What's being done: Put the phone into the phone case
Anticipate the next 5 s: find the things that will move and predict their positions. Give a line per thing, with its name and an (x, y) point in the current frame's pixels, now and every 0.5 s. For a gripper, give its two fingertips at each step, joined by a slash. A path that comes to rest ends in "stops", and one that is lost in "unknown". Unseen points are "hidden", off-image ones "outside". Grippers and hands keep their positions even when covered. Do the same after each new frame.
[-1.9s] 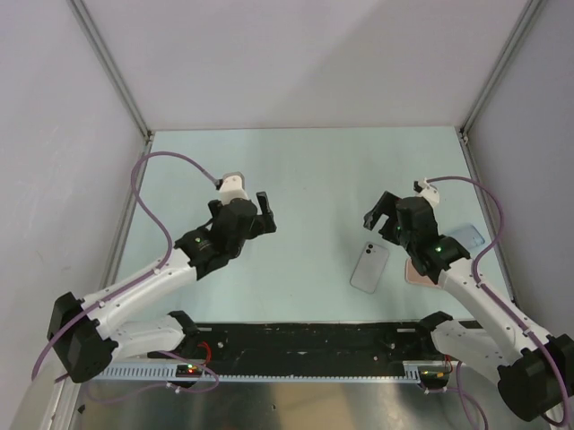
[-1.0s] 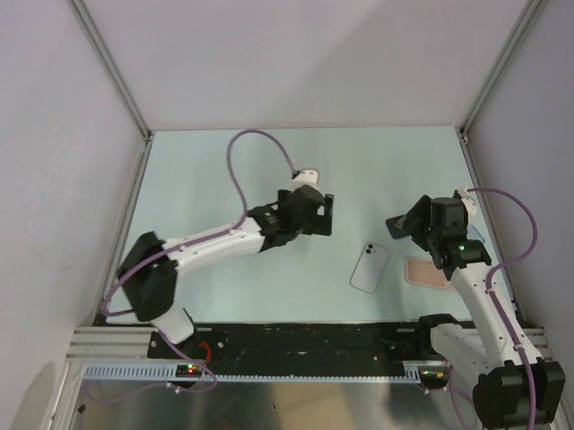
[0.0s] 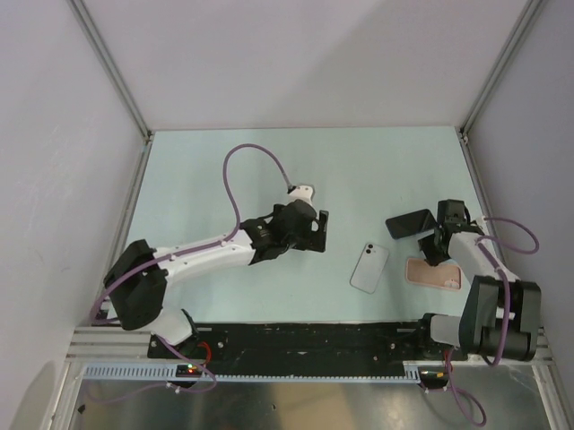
pink phone case: (433, 273) (438, 264) (434, 273) (434, 272) (434, 272) (433, 270) (407, 258) (315, 225) (305, 234) (299, 240) (299, 240)
robot's left gripper: (294, 233)/(324, 238) (288, 233)/(318, 236) (287, 233)/(317, 236) (285, 231)/(315, 233) (284, 230)/(314, 231) (283, 230)/(313, 231) (279, 226)/(308, 225) (222, 233)/(250, 221) (207, 239)/(235, 224) (216, 238)/(243, 224) (227, 239)/(255, 228)
robot's right gripper: (423, 250)/(427, 258) (421, 254)/(423, 259) (417, 246)/(426, 263) (418, 253)/(422, 263) (420, 254)/(423, 264) (418, 258)/(418, 258) (390, 250)/(390, 250) (302, 229)/(302, 229) (280, 256)/(301, 256) (348, 240)/(377, 251) (366, 255)/(394, 267)

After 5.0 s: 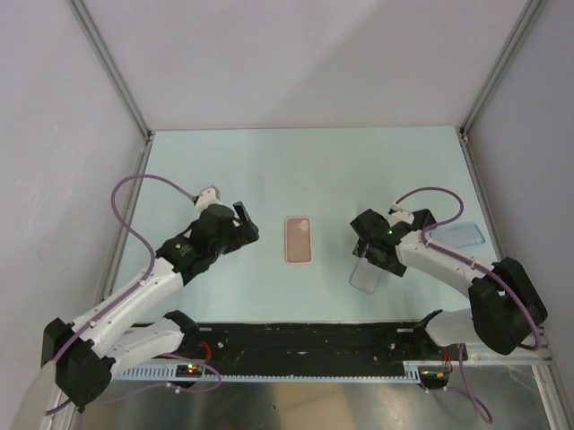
white phone with black screen: (370, 267) (370, 267) (370, 267) (369, 267) (355, 262) (342, 257) (337, 255) (336, 244) (313, 219) (306, 219) (300, 220)
robot's left gripper: (228, 240)/(256, 229) (236, 241)/(265, 231) (250, 244)/(279, 237) (280, 251)/(308, 249) (315, 263)/(341, 266) (330, 267)/(351, 269) (340, 265)/(341, 265) (336, 257)/(336, 257) (314, 231)/(314, 230) (307, 230)/(308, 230) (306, 232)/(306, 232)
robot's right gripper: (365, 254)/(394, 267) (364, 252)/(391, 265) (362, 253)/(389, 266) (365, 255)/(385, 264) (347, 245)/(365, 254) (333, 245)/(349, 253) (336, 239)/(352, 248) (351, 232)/(373, 241) (323, 257)/(346, 244) (310, 248)/(330, 232) (308, 239)/(316, 231)

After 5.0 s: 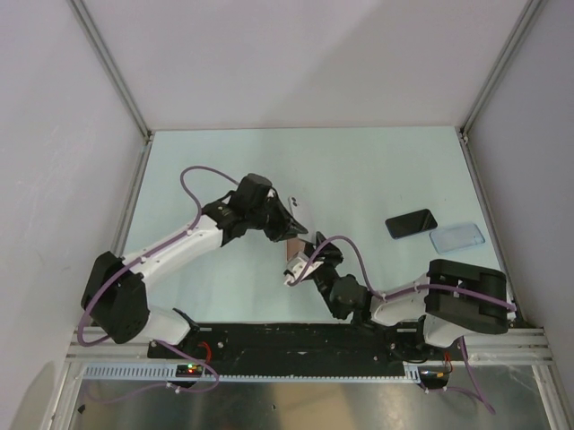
white phone with black screen: (300, 220) (299, 218) (300, 220) (331, 215) (348, 221) (351, 229) (349, 231) (345, 232) (332, 232) (320, 236) (321, 244)
pink phone case: (299, 240) (299, 240) (299, 240) (299, 240) (299, 240) (299, 240) (299, 240) (299, 237) (294, 248) (307, 257) (307, 257)
robot's left gripper: (306, 232)/(306, 232) (306, 230)/(306, 230) (302, 233)/(308, 227) (288, 225)/(308, 211) (278, 204)/(296, 208) (286, 207)/(299, 216) (285, 219)/(295, 227) (286, 220)/(286, 220) (264, 247)/(264, 247) (280, 264)/(281, 263) (277, 259)/(284, 253)
robot's right gripper: (308, 239)/(317, 231) (310, 235)/(310, 235) (310, 236)/(310, 236) (333, 227)/(333, 227) (362, 225)/(362, 225) (364, 235)/(364, 235) (364, 236)/(364, 236) (361, 236)/(361, 236) (349, 233)/(349, 233) (337, 238)/(337, 238) (337, 246)/(338, 246)

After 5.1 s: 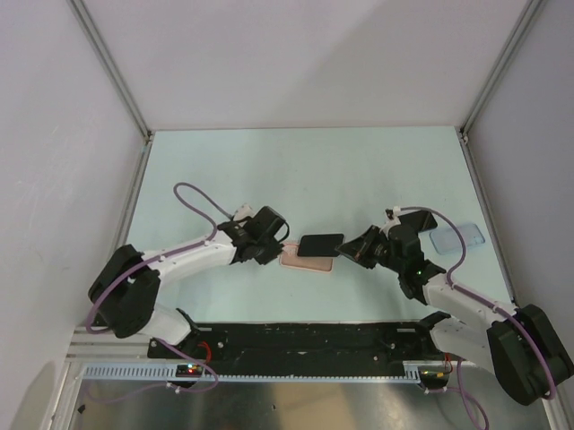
white phone with black screen: (321, 245) (316, 249) (316, 254) stops
robot's left gripper: (276, 254)/(279, 252) (276, 254)/(276, 254) (284, 252)/(284, 252) (285, 251)/(285, 251) (285, 251)/(285, 251) (287, 252)/(287, 252) (289, 252)/(289, 252) (289, 252)/(289, 252) (289, 253)/(289, 253) (288, 253)/(288, 253) (284, 255)/(290, 253)
robot's right gripper: (337, 248)/(337, 248) (333, 251)/(333, 252) (335, 259)/(335, 259) (335, 262)/(335, 262) (330, 263)/(330, 263) (331, 260)/(336, 263) (344, 262)/(349, 264) (342, 260)/(344, 260) (341, 262)/(342, 263) stops

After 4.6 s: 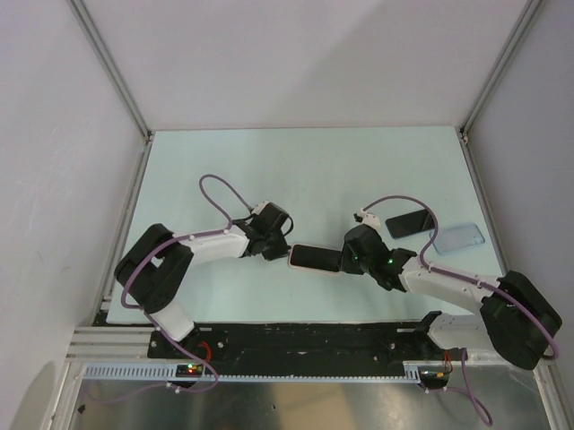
robot's left gripper: (287, 254)/(288, 253) (284, 255)/(292, 253) (290, 262)/(298, 261) (290, 262)/(298, 262) (290, 263)/(297, 262) (289, 263)/(297, 262) (296, 257)/(305, 257) (306, 277)/(308, 276) (294, 264)/(295, 264) (288, 257)/(290, 257) (291, 272)/(294, 272)
robot's right gripper: (339, 261)/(343, 262) (339, 265)/(344, 265) (337, 267)/(341, 268) (336, 267)/(340, 267) (336, 268)/(340, 268) (335, 265)/(340, 265) (334, 239)/(341, 239) (331, 245)/(335, 245) (333, 255)/(336, 255) (340, 255)/(343, 255) (342, 268)/(346, 268)

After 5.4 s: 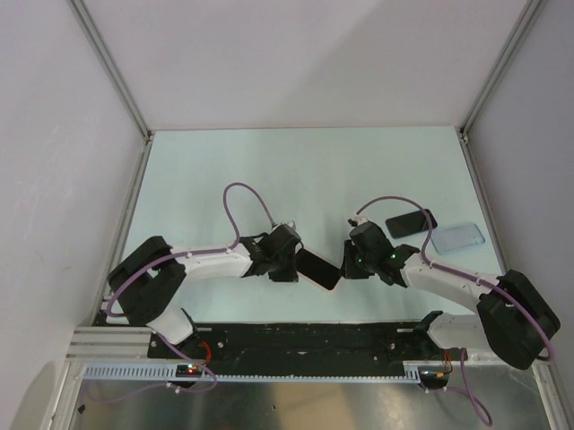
robot's left gripper: (295, 280)/(297, 280) (299, 278)/(301, 277) (300, 277)/(301, 277) (299, 272)/(300, 272) (285, 270)/(287, 270) (288, 262)/(290, 262) (290, 251)/(293, 250) (287, 264)/(292, 263) (287, 265)/(293, 264) (283, 265)/(310, 260) (297, 265)/(327, 264)
robot's right gripper: (341, 272)/(344, 272) (341, 273)/(343, 272) (339, 270)/(339, 270) (338, 261)/(340, 260) (331, 255)/(336, 254) (331, 264)/(334, 264) (330, 261)/(335, 261) (322, 251)/(326, 251) (319, 250)/(321, 250) (331, 228)/(342, 229) (365, 223)/(381, 228)

